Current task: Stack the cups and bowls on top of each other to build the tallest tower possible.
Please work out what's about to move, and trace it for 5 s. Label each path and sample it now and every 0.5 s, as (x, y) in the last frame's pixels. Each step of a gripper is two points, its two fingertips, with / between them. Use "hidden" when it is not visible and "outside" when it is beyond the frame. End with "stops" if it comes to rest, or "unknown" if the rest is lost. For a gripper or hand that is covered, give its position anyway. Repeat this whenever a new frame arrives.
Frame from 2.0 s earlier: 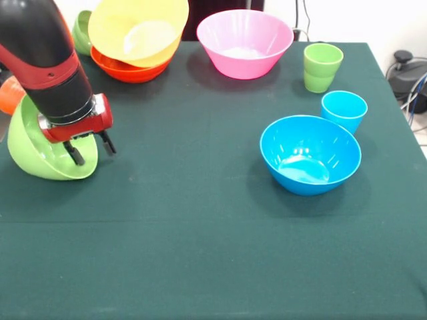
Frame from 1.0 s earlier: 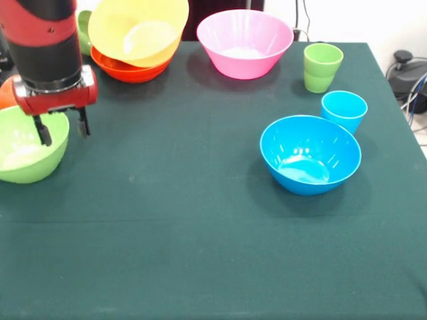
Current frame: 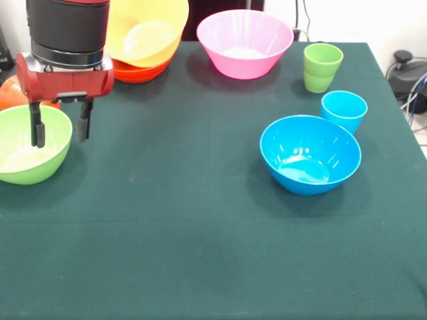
light green bowl: (26, 144) (26, 144) (26, 144) (26, 144) (26, 144) (26, 144) (26, 144) (26, 144) (26, 144) (36, 140) (26, 148)
gripper: (82, 140)/(50, 144) (84, 147)/(54, 151) (80, 144)/(50, 148) (84, 145)/(57, 149) (85, 143)/(59, 147) (86, 142)/(60, 146) (88, 141)/(62, 145) (82, 137)/(55, 140) (83, 140)/(57, 143) (98, 149)/(75, 154) (73, 152)/(71, 152)

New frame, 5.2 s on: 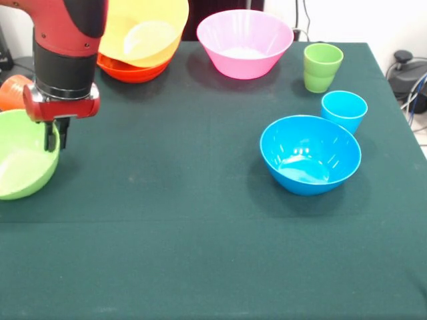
light green bowl: (14, 155) (27, 142) (54, 103) (85, 69) (117, 65) (145, 88) (147, 88) (133, 64) (111, 30) (106, 10) (108, 2)
gripper: (59, 150)/(59, 150) (64, 151)/(64, 151) (106, 99)/(106, 99) (128, 57)/(128, 57) (160, 59)/(160, 59) (186, 81)/(186, 81) (190, 84)/(190, 84) (181, 62)/(181, 62) (157, 21)/(157, 21) (146, 3)/(146, 3) outside

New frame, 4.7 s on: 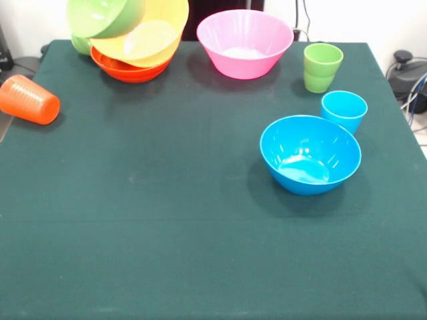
light green bowl: (107, 5) (109, 0) (116, 0) (123, 0) (132, 0) (144, 13) (144, 28) (142, 31) stops
gripper: outside outside outside outside outside outside outside outside (201, 29)/(180, 26) (202, 58)/(182, 54) (198, 64)/(178, 60)

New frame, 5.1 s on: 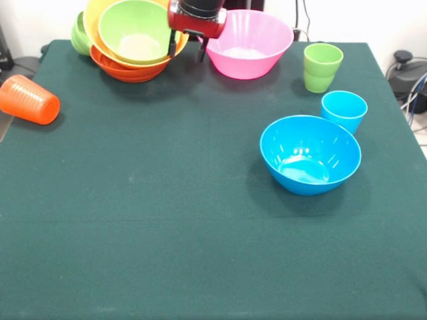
gripper: (197, 63)/(177, 58) (194, 59)/(174, 54) (199, 55)/(179, 49) (219, 49)/(199, 43) (251, 53)/(230, 47) (250, 73)/(230, 67) (244, 84)/(225, 77) (251, 76)/(232, 69) (252, 45)/(231, 37) (250, 74)/(229, 65) (261, 77)/(241, 68)

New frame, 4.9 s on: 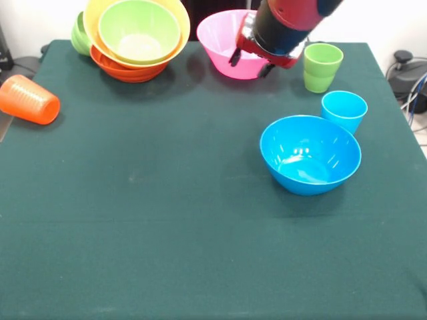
blue bowl: (310, 155) (310, 155) (316, 155) (309, 148) (310, 150) (317, 151) (339, 145) (345, 147) (346, 148) (348, 152) (348, 163)
blue cup: (342, 115) (342, 115) (342, 115) (342, 115) (342, 115) (342, 115) (347, 114) (352, 115) (355, 116) (357, 118) (360, 122)
gripper: (258, 77)/(238, 68) (284, 79)/(263, 68) (299, 142)/(276, 133) (289, 189)/(266, 181) (297, 190)/(274, 182) (305, 188)/(281, 181) (305, 175)/(303, 174) (308, 169)/(308, 169) (308, 168)/(308, 168) (310, 166)/(310, 166) (315, 138)/(315, 138)

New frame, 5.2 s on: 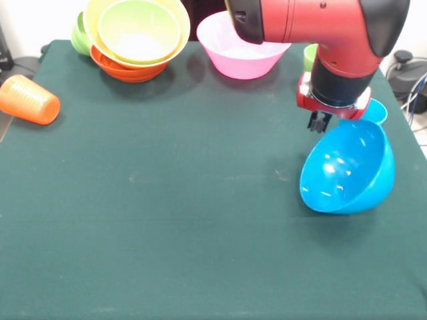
blue bowl: (348, 167) (396, 186) (394, 189) stops
gripper: (316, 133)/(316, 133) (317, 132)/(317, 132) (328, 134)/(304, 127) (326, 135)/(301, 128) (345, 147)/(321, 140) (349, 148)/(325, 141) (336, 161)/(312, 153) (334, 166)/(309, 159) (332, 167)/(308, 160) (332, 167)/(308, 160) (339, 160)/(316, 153)

